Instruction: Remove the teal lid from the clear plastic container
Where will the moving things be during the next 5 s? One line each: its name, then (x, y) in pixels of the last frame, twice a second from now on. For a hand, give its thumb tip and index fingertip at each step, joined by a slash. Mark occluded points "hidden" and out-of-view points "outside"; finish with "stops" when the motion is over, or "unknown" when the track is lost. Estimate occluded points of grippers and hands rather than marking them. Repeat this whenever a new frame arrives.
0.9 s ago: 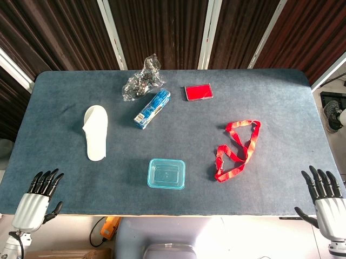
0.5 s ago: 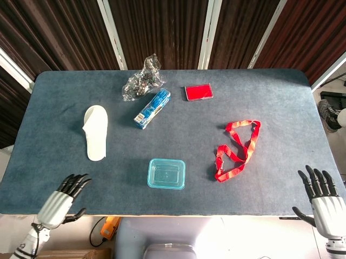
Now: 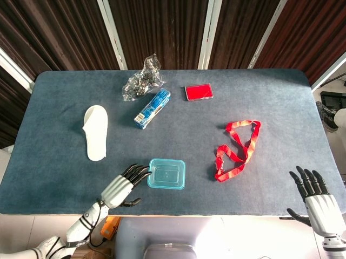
teal plastic lid: (167, 174) (167, 174) (167, 174) (167, 172) (168, 176) (172, 182) stops
clear plastic container: (167, 174) (167, 174) (167, 174) (167, 172) (168, 176) (172, 182) stops
left robot hand: (140, 199)/(151, 172) (151, 190)/(163, 165) (155, 189)/(167, 163) (156, 187)/(168, 160) (157, 190)/(168, 162) (159, 196)/(173, 168) stops
right robot hand: (288, 209)/(290, 172) (287, 210)/(288, 173) (287, 210)/(288, 173) (287, 210)/(288, 173) (281, 210)/(280, 174) (243, 200)/(232, 172) (205, 200)/(198, 184) (194, 199)/(188, 186) (191, 200)/(185, 187) (188, 200)/(182, 188) (187, 200)/(181, 187)

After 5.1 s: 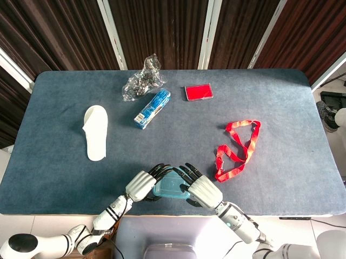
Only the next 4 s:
teal plastic lid: (172, 182) (172, 182) (172, 182) (172, 182) (174, 180) (177, 174) (201, 149) (213, 144) (209, 152)
left robot hand: (161, 197)/(173, 169) (161, 197)/(173, 169) (161, 197)/(173, 171) (161, 198)/(174, 171) (162, 198)/(175, 172) (159, 191)/(171, 167) (136, 181)/(146, 158) (106, 181)/(113, 155) (93, 181)/(97, 154)
right robot hand: (187, 200)/(181, 187) (186, 200)/(181, 187) (184, 198)/(179, 185) (183, 197)/(178, 184) (184, 193)/(179, 181) (186, 183)/(184, 172) (210, 161)/(208, 150) (218, 153)/(215, 141) (213, 159)/(208, 148)

